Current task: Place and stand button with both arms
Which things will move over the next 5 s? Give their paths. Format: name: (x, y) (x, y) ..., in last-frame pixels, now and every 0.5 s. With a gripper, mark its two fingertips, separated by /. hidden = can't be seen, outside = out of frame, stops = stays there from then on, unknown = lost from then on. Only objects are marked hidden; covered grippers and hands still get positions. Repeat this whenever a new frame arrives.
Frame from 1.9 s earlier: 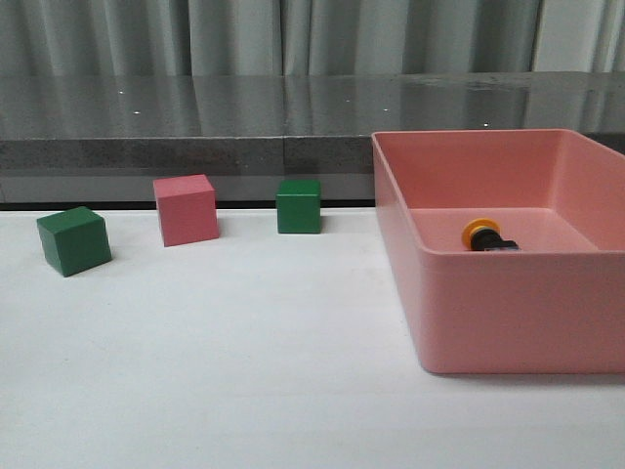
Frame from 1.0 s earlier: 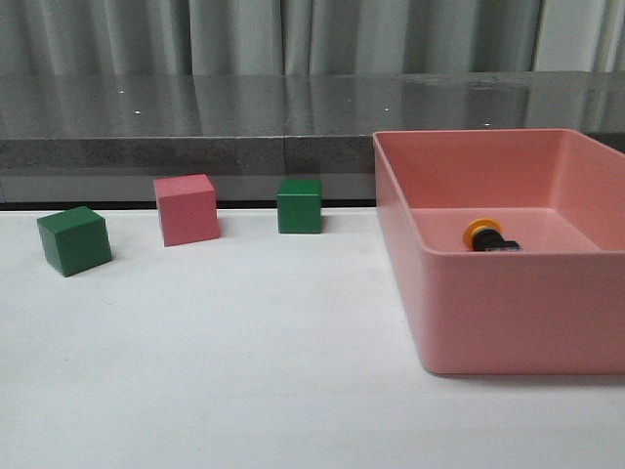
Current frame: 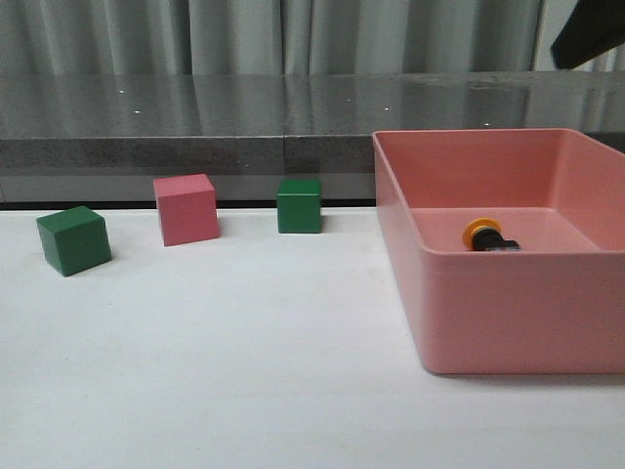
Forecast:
yellow-capped push button: (493, 246) (493, 246) (493, 246) (487, 194) (338, 135) (216, 248) (195, 293) (196, 303) stops
robot's right gripper: (563, 51)/(563, 51) (472, 162)/(533, 163) (475, 252)/(536, 252) (476, 239)/(515, 240) (330, 119)/(359, 111) (192, 290)/(208, 263) (188, 304)/(207, 271) (195, 176)/(202, 170) outside outside outside

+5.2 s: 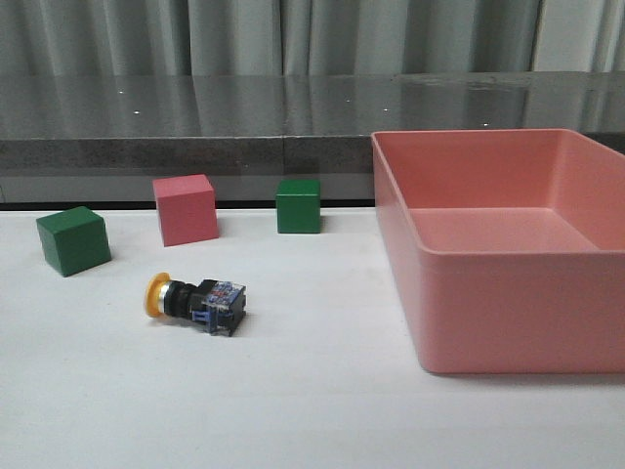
yellow-capped push button: (196, 303) (196, 303) (196, 303) (196, 303) (194, 303) (186, 304) (179, 305) (137, 216) (133, 210) (148, 255) (151, 270)
robot's left gripper: outside outside (0, 155)/(6, 157) (112, 195)/(122, 229) (179, 226)/(174, 271) (195, 304)/(185, 356) (193, 327)/(186, 350) (114, 194)/(101, 213) (137, 196)/(115, 217) (147, 238)/(124, 258) (151, 241)/(124, 265)

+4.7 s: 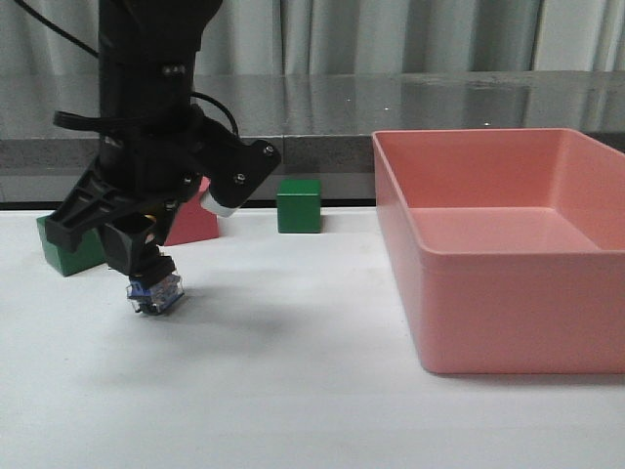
robot's left gripper: (148, 242)/(125, 262) (157, 236)/(118, 271) (85, 175)/(49, 203) outside outside outside outside outside outside outside outside

